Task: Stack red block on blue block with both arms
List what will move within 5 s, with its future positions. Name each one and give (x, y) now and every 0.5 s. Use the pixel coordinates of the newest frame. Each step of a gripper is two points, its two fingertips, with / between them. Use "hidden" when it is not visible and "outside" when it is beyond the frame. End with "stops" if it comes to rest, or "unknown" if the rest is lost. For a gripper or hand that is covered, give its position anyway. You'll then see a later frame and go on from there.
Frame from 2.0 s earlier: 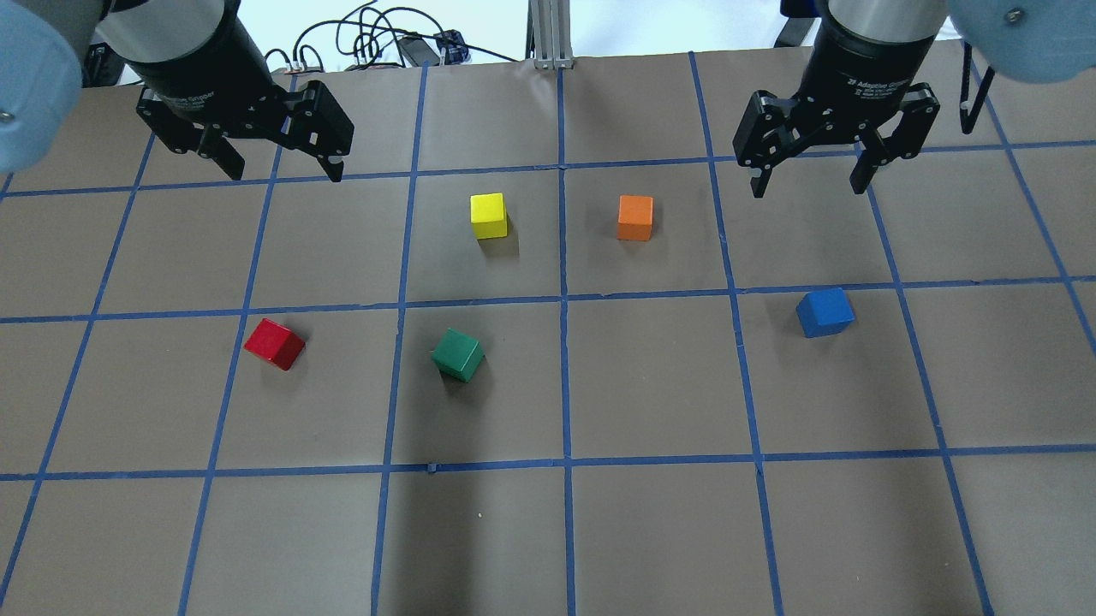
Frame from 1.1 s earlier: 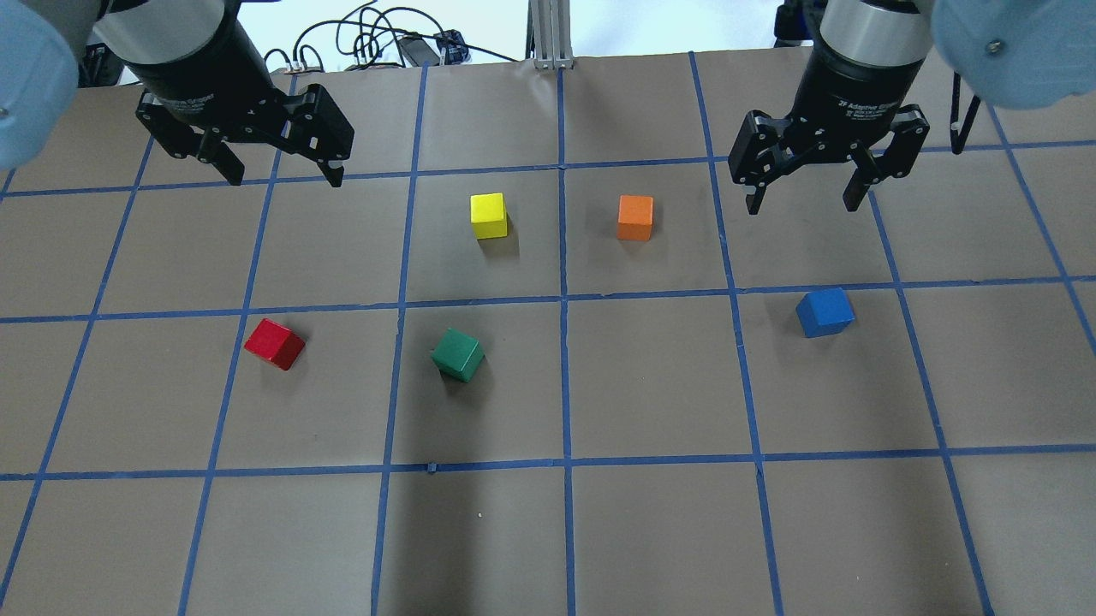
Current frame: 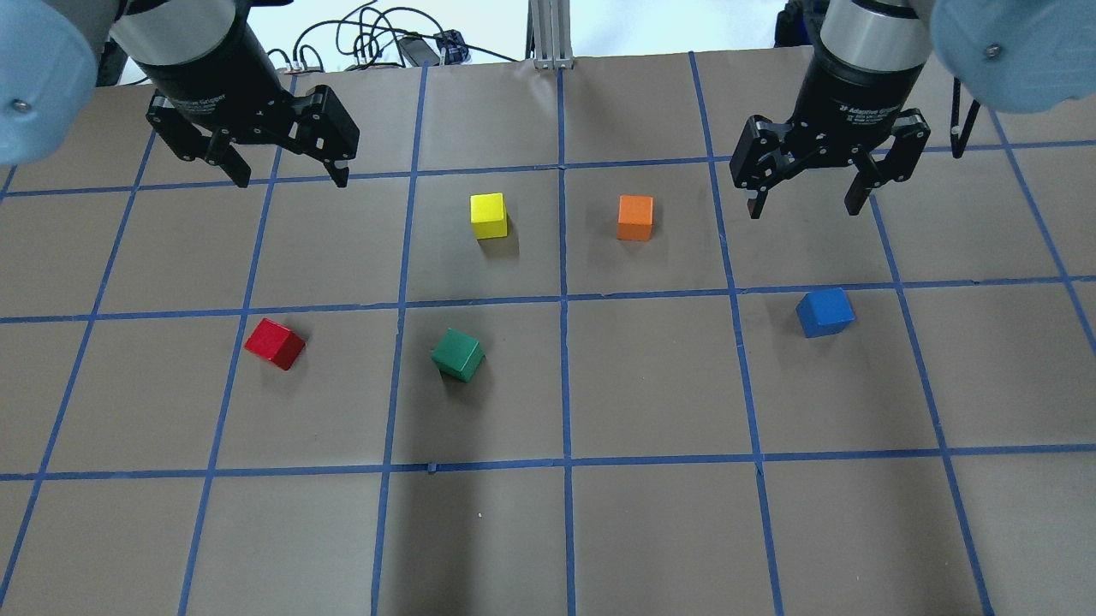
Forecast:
red block: (274, 344) (274, 344) (274, 344) (274, 344) (274, 344) (274, 344) (274, 344) (300, 330) (376, 284) (456, 259) (529, 271)
robot's left gripper: (250, 180)/(341, 179) (227, 207)/(312, 210) (193, 257)/(264, 266) (219, 319)/(278, 334) (244, 348)/(296, 367) (246, 341)/(297, 360) (246, 334)/(296, 353) (258, 329)/(289, 340) (325, 281)/(360, 288) (439, 247)/(476, 246) (511, 271)/(546, 268)

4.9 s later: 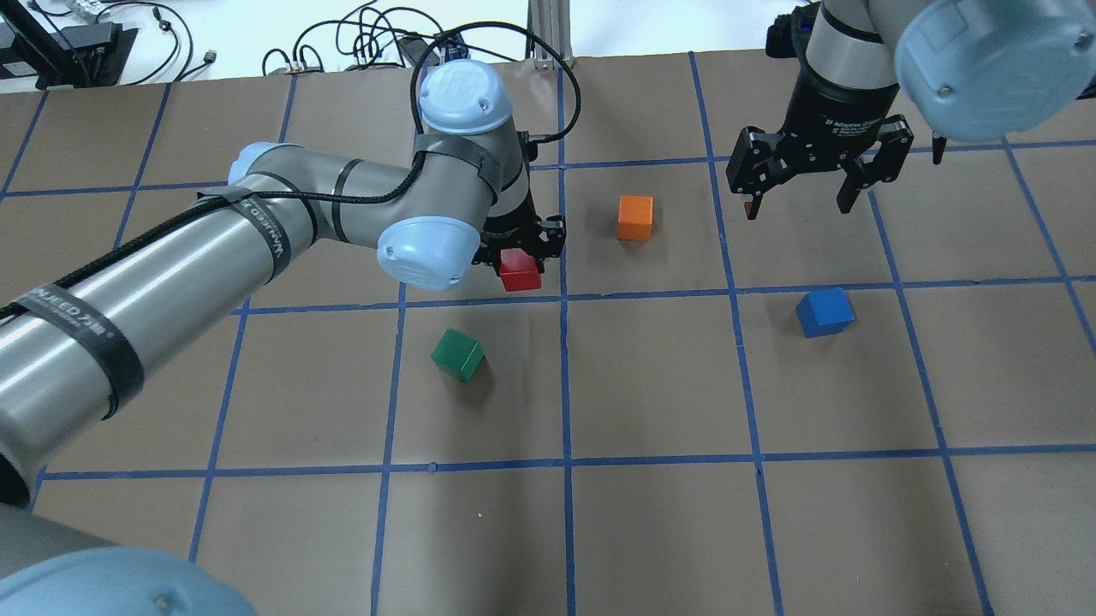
red block: (521, 267) (549, 282) (552, 284) (553, 284) (553, 284) (553, 284) (553, 284) (553, 284) (553, 284) (553, 282) (578, 248)
robot's left gripper: (499, 267)/(535, 264) (528, 281)/(562, 278) (514, 265)/(568, 261) (434, 223)/(497, 219) (304, 195)/(378, 197) (242, 199)/(327, 204) (222, 195)/(310, 198) (210, 152)/(299, 155) (203, 142)/(293, 146) (206, 153)/(296, 158) (205, 154)/(296, 160)
robot's right gripper: (753, 213)/(838, 207) (751, 214)/(836, 209) (752, 217)/(836, 212) (747, 232)/(830, 227) (687, 232)/(761, 225) (592, 240)/(656, 239) (552, 257)/(614, 258) (533, 271)/(593, 272) (526, 281)/(585, 281) (535, 279)/(573, 279) (549, 246)/(586, 247)

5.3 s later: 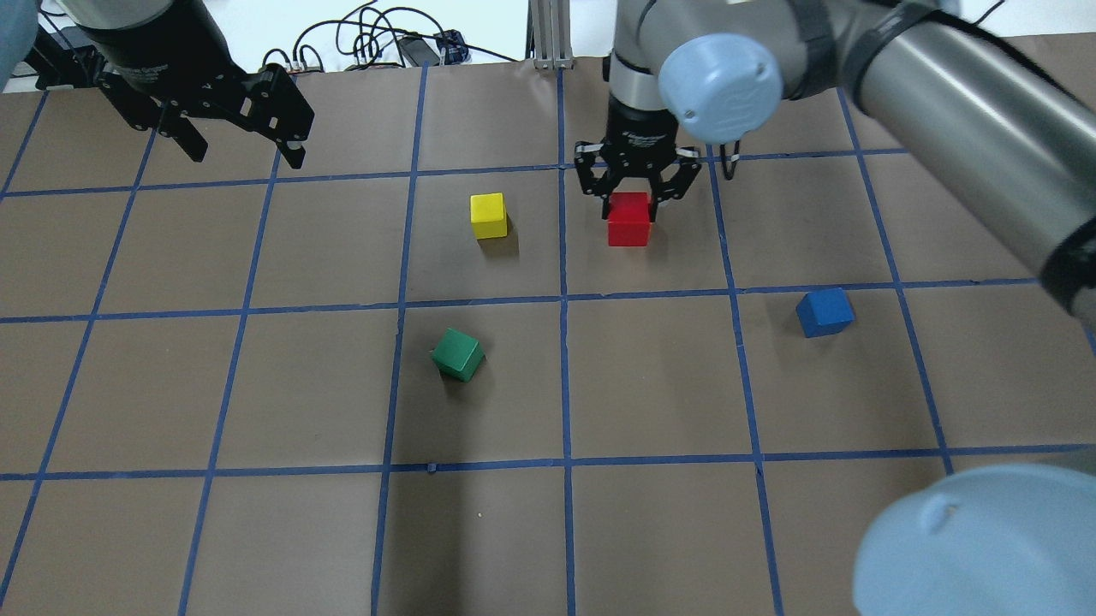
red block: (628, 219) (777, 222) (843, 249) (846, 285) (842, 293) stops
robot's right gripper: (610, 214)/(651, 216) (765, 218)/(809, 218) (836, 257)/(876, 255) (830, 282)/(868, 278) (826, 290)/(864, 286) (825, 288)/(863, 284) (823, 289)/(861, 285) (819, 295)/(863, 290) (823, 278)/(890, 270) (815, 225)/(892, 220) (766, 218)/(851, 210)

